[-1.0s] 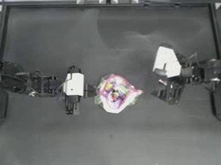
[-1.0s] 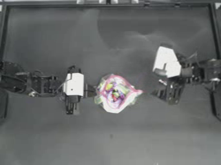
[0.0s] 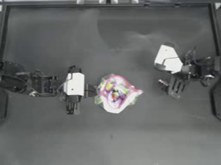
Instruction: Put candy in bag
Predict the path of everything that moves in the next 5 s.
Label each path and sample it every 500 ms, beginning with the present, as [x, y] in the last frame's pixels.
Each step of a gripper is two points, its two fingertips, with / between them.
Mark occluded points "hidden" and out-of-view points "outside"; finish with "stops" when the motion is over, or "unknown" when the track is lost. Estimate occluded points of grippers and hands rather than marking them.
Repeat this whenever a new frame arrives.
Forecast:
small wrapped candy: [163, 82] [163, 82] [163, 82] [163, 82] [162, 81] [161, 76] [150, 77] [131, 87] [118, 91] hidden hidden
right gripper: [163, 73]/[156, 91] [163, 74]/[157, 89] [162, 77]/[158, 87] [162, 78]/[160, 85] [162, 79]/[160, 83] [161, 75]/[160, 77] [149, 76]/[149, 78] [131, 85]/[130, 88] [118, 90]/[118, 93] [115, 92]/[115, 95] [114, 88]/[113, 96]

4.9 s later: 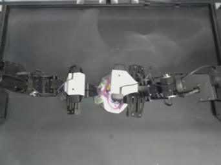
left gripper: [102, 91]/[102, 92] [102, 91]/[102, 92] [102, 91]/[102, 92] [102, 87]/[102, 89] [100, 83]/[100, 84] [99, 83]/[99, 84] [98, 82]/[98, 86] [96, 75]/[95, 96] [93, 73]/[94, 95] [86, 70]/[87, 93] [76, 72]/[76, 95]
right gripper: [114, 90]/[114, 96] [115, 79]/[113, 96] [123, 74]/[120, 94] [129, 72]/[128, 93] [132, 71]/[130, 93] [132, 71]/[130, 93] [132, 71]/[130, 93] [132, 71]/[130, 93] [134, 71]/[133, 93] [140, 71]/[140, 94] [151, 72]/[151, 94]

